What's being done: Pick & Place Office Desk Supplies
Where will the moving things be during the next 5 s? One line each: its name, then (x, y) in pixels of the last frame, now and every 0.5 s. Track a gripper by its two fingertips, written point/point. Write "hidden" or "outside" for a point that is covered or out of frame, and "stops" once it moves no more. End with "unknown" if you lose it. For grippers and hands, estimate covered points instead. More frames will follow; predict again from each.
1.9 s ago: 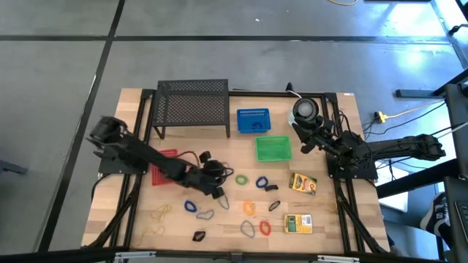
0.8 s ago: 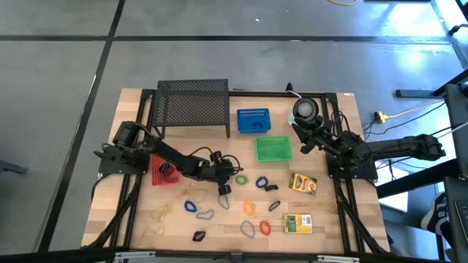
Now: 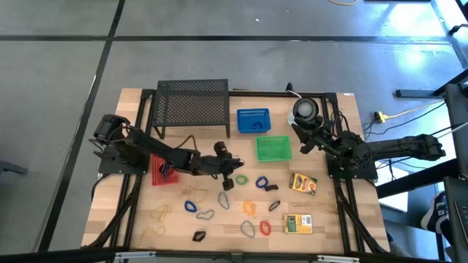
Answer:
grey hair tie: (239, 164) (245, 167) (244, 169) (239, 172) (235, 175) (208, 173) hidden hidden hidden hidden hidden
robot's left gripper: (243, 165)/(243, 165) (251, 169)/(251, 170) (250, 173)/(250, 173) (249, 176)/(249, 176) (238, 176)/(238, 176) (213, 176)/(213, 177) (182, 168)/(182, 168) (166, 165)/(167, 165) (173, 168)/(173, 168) stops

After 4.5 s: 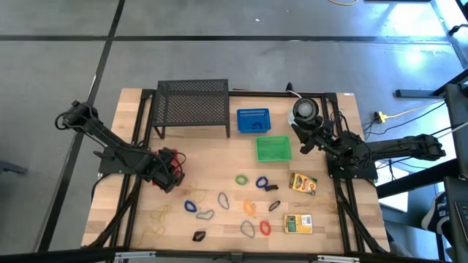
grey hair tie: (223, 200) (223, 200) (223, 200) (223, 200) (223, 200) (223, 200) (223, 200) (224, 199) (238, 186) (247, 180) (243, 181)
robot's left gripper: (172, 169)/(173, 170) (170, 169)/(174, 171) (212, 165)/(213, 169) (229, 183)/(231, 192) (229, 186)/(230, 195) (225, 190)/(225, 198) (224, 190)/(225, 199) (225, 194)/(225, 195) (239, 180)/(240, 180) (245, 177)/(245, 177) (245, 177)/(245, 177)

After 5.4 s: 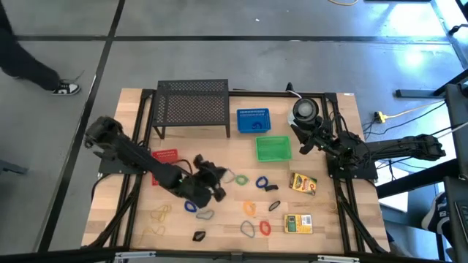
grey hair tie: (227, 176) hidden hidden hidden hidden (165, 169) hidden hidden hidden hidden hidden
robot's left gripper: (226, 170)/(226, 170) (183, 162)/(183, 162) (162, 163)/(162, 164) (158, 165)/(159, 165) (161, 165)/(165, 167) (194, 193)/(197, 196) (210, 199)/(212, 204) (198, 187)/(202, 193) (192, 187)/(196, 193) (193, 188)/(194, 190) (211, 184)/(211, 185)

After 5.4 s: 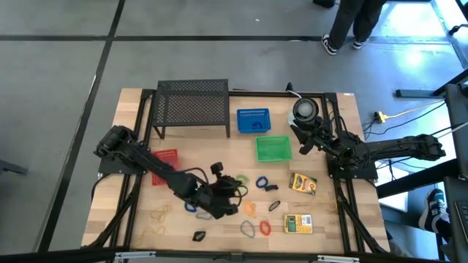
yellow rubber band: hidden (244, 186) (238, 180) hidden hidden hidden hidden hidden hidden (168, 169) (168, 169)
robot's left gripper: (241, 182)/(241, 182) (251, 191)/(251, 191) (238, 178)/(238, 179) (187, 159)/(187, 159) (171, 159)/(171, 159) (165, 155)/(165, 155) (159, 161)/(159, 161) (161, 165)/(162, 167) (158, 169)/(162, 173) (169, 205)/(172, 210) (158, 210)/(161, 216)

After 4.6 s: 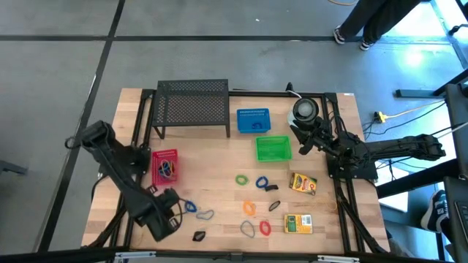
yellow rubber band: hidden hidden hidden hidden hidden (222, 174) (227, 173) (212, 175) hidden hidden hidden
robot's left gripper: (166, 207)/(169, 212) (157, 210)/(161, 216) (161, 212)/(162, 215) (176, 210)/(176, 210) (218, 192)/(218, 192) (224, 171)/(224, 171) (226, 174)/(226, 174) (215, 177)/(216, 177) (182, 170)/(182, 170) (158, 167)/(158, 167) (159, 172)/(161, 173)

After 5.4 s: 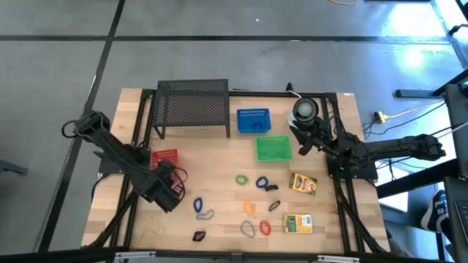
yellow rubber band: (151, 234) hidden hidden hidden hidden hidden hidden hidden hidden (222, 187) (236, 173)
robot's left gripper: (163, 179)/(167, 182) (160, 216)/(162, 221) (154, 225)/(156, 229) (151, 232)/(152, 237) (149, 227)/(151, 236) (154, 220)/(155, 230) (156, 224)/(156, 229) (162, 227)/(162, 227) (197, 207)/(197, 207) (229, 186)/(229, 186) (242, 172)/(242, 173)

